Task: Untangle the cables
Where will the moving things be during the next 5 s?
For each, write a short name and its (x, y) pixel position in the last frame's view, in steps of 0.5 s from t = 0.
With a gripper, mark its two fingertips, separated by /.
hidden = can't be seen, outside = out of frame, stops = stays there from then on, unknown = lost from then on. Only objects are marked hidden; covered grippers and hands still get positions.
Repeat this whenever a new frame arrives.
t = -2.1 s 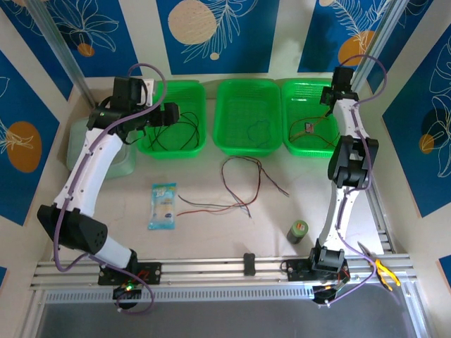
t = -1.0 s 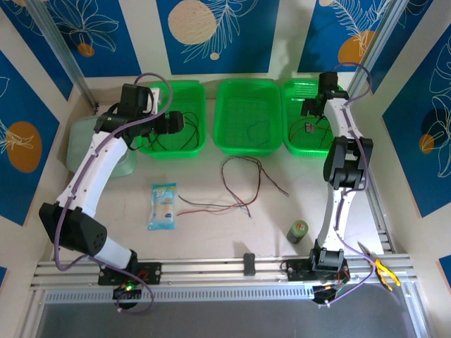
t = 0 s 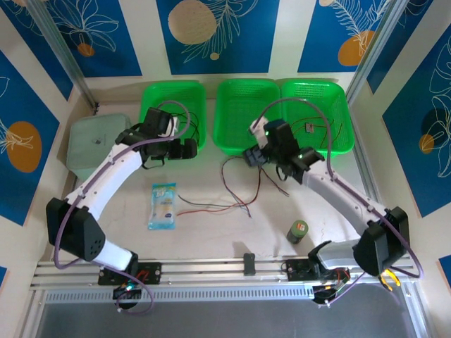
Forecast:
black cable: (229, 189) (229, 189) (229, 189) (229, 189) (228, 185) (224, 177) (221, 168) (226, 150) (234, 131) (241, 114) (246, 112)
red cable: (230, 191) (230, 191) (230, 191) (230, 191) (229, 190) (226, 187) (223, 184) (222, 171) (222, 156) (224, 150) (233, 175)
robot's left gripper: (169, 152)/(193, 151) (162, 176)/(184, 169) (150, 183)/(168, 171) (149, 183)/(167, 171) (149, 183)/(167, 171) (148, 184)/(167, 172) (142, 170)/(163, 160) (143, 166)/(164, 158) (145, 135)/(166, 129) (186, 121)/(204, 123) (206, 138)/(225, 142)
robot's right gripper: (250, 151)/(270, 138) (226, 205)/(232, 193) (207, 215)/(208, 204) (202, 207)/(204, 199) (205, 203)/(207, 199) (205, 199)/(206, 199) (203, 166)/(203, 166) (219, 134)/(219, 134) (230, 105)/(230, 104) (239, 91)/(239, 91) (247, 85)/(248, 84)

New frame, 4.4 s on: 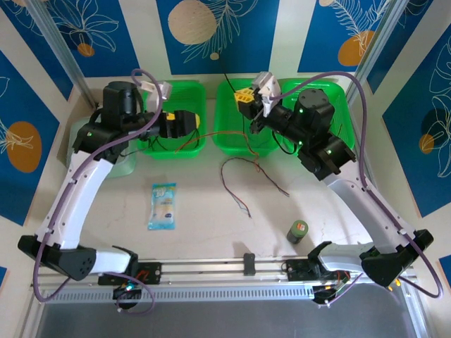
black cable: (240, 115) (245, 112) (250, 109) (260, 94) (248, 77) (212, 74) (185, 72) (181, 70) (181, 82) (182, 110) (179, 129)
red cable: (222, 144) (231, 170) (240, 196) stops
robot's left gripper: (179, 119)/(198, 120) (206, 135)/(224, 140) (201, 148)/(221, 154) (213, 180)/(232, 191) (214, 187)/(232, 198) (187, 195)/(209, 201) (175, 199)/(197, 203) stops
robot's right gripper: (237, 94)/(237, 94) (246, 86)/(246, 86) (247, 95)/(247, 95) (269, 82)/(269, 82) (261, 60)/(261, 60) (202, 57)/(202, 57) (177, 71)/(177, 71) (173, 56)/(173, 55) (174, 59)/(175, 58) (189, 117)/(189, 117) (181, 127)/(190, 123)

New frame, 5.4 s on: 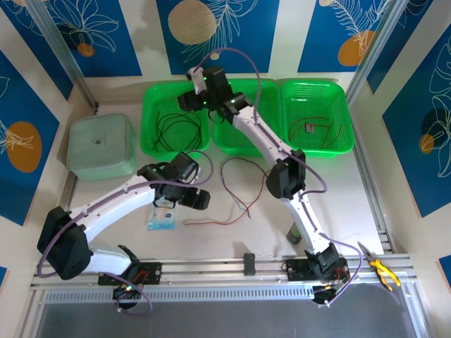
red cable: (240, 198) (240, 198) (240, 198) (241, 202) (244, 195) (249, 177) (277, 130) (296, 100) (298, 98) (298, 103) (300, 111)
robot's left gripper: (182, 197)/(204, 203) (213, 209)/(229, 220) (235, 215)/(243, 221) (238, 221)/(240, 222) (238, 218)/(238, 218) (250, 177)/(251, 178) (277, 129)/(278, 129) (300, 93)/(300, 94) (302, 91)/(303, 91) (305, 92)/(306, 92) (305, 111)/(306, 111)
robot's right gripper: (182, 100)/(194, 94) (238, 92)/(252, 89) (268, 105)/(283, 104) (286, 108)/(301, 108) (301, 119)/(316, 119) (306, 121)/(321, 123) (319, 123)/(334, 128) (331, 121)/(348, 127) stops

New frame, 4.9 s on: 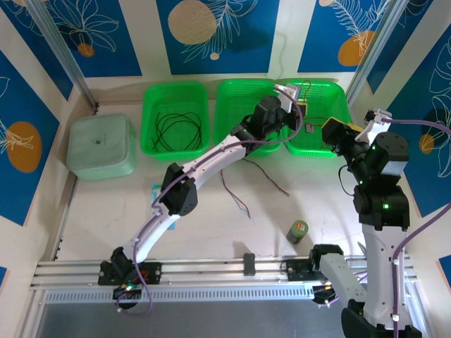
red cable: (300, 111) (301, 113) (302, 115) (303, 117) (304, 123) stops
robot's left gripper: (306, 105)/(306, 106) (305, 125)/(306, 125) (313, 115)/(314, 116) (307, 112)/(307, 113) (295, 129)/(305, 129) (293, 121)/(308, 122) (262, 124)/(278, 126) (206, 165)/(221, 164) (196, 182)/(210, 181) (192, 183)/(206, 181) (191, 182)/(206, 182)
robot's right gripper: (333, 119)/(349, 125) (333, 119)/(349, 125) (331, 119)/(347, 125) (331, 119)/(347, 125) (330, 120)/(346, 126) (328, 124)/(343, 130) (303, 149)/(312, 153) (258, 192)/(264, 191) (244, 202)/(249, 200) (241, 210)/(246, 208) (242, 210)/(243, 210)

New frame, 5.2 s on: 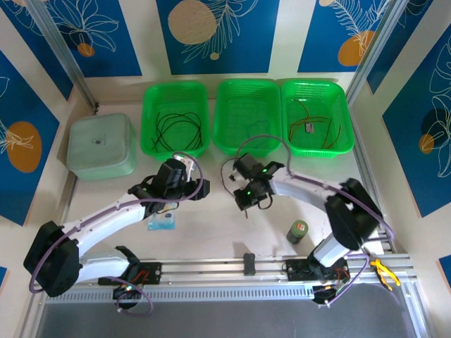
red cable: (249, 182) (258, 173) (254, 175) (253, 181) (263, 168) (258, 159) (259, 160) (258, 155) (256, 153) (263, 154) (270, 146)
blue cable: (249, 182) (259, 168) (254, 169) (251, 172) (256, 159) (252, 151) (252, 151) (250, 147) (247, 146) (252, 148) (253, 140)
robot's left gripper: (193, 182)/(207, 185) (216, 175)/(222, 188) (239, 168)/(242, 180) (253, 167)/(253, 171) (263, 144)/(263, 145) (255, 130)/(255, 130) (255, 125)/(255, 126) (257, 122)/(257, 122) (257, 122)/(257, 123) (257, 123)/(257, 123) (245, 114)/(246, 114)
robot's right gripper: (242, 204)/(242, 204) (253, 168)/(253, 168) (250, 171)/(250, 171) (251, 171)/(251, 171) (277, 152)/(290, 151) (293, 140)/(307, 148) (285, 151)/(296, 161) (270, 156)/(283, 168) (260, 140)/(269, 150) (269, 138)/(270, 139) (282, 122)/(282, 123)

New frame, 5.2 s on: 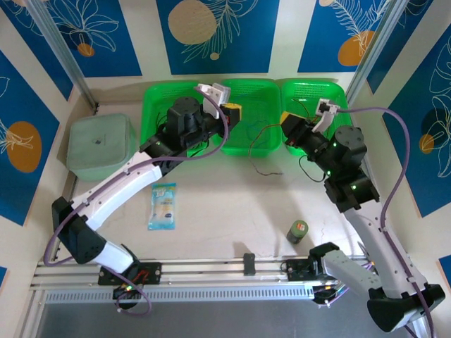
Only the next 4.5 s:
red cable: (271, 141) (263, 126) (261, 114) (270, 112) (271, 107) (271, 108) (304, 104) (336, 99) (350, 96) (340, 96)
blue cable: (252, 134) (231, 124) (214, 116) (199, 115) (176, 117) (161, 122) (152, 126) (143, 130) (138, 130) (139, 125)
robot's left gripper: (240, 108)/(240, 108) (209, 93)/(210, 93) (186, 92)/(187, 92) (152, 94)/(152, 94) (129, 100)/(130, 100) (121, 109)/(121, 109) (115, 121)/(116, 121) (113, 124)/(114, 124) (117, 119)/(118, 119) (120, 97)/(120, 97)
robot's right gripper: (284, 114)/(285, 114) (297, 90)/(298, 90) (314, 86)/(315, 86) (333, 82)/(334, 83) (352, 81)/(353, 81) (365, 79)/(366, 80) (384, 66)/(385, 66) (389, 63)/(391, 64) (401, 60)/(403, 60) (396, 47)/(397, 47)

